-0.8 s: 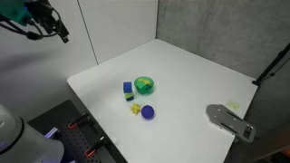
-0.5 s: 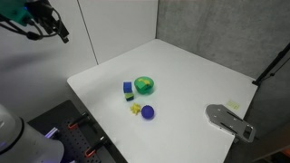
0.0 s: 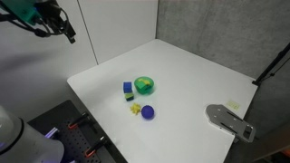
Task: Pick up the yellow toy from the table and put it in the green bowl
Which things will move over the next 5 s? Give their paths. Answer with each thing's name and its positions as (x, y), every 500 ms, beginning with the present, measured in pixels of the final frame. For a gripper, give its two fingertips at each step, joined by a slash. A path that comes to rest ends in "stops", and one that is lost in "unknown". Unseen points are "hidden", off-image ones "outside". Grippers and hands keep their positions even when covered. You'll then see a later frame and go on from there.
yellow spiky toy: (135, 109) (135, 109) (135, 109) (135, 109) (135, 109) (135, 109) (135, 109) (135, 109) (135, 109) (137, 107) (140, 101)
gripper: (72, 43)/(59, 36) (95, 45)/(83, 38) (115, 55)/(104, 50) (127, 74)/(116, 68) (133, 93)/(124, 85) (137, 108)/(130, 98) (138, 107)/(131, 97) (139, 110)/(134, 99) (138, 108)/(135, 98) (138, 113)/(135, 103) (139, 110)/(138, 104)

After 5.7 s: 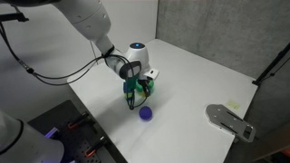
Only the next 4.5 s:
yellow spiky toy: (145, 94) (146, 87) (148, 81) (149, 81) (150, 84) stops
gripper: (147, 97)/(145, 93) (153, 85)/(151, 82) (151, 82)/(149, 79) (151, 82)/(148, 79) (152, 82)/(146, 76) (151, 77)/(145, 70) (149, 75)/(143, 67) (144, 75)/(138, 67) (134, 74)/(127, 66) (121, 71)/(114, 63)

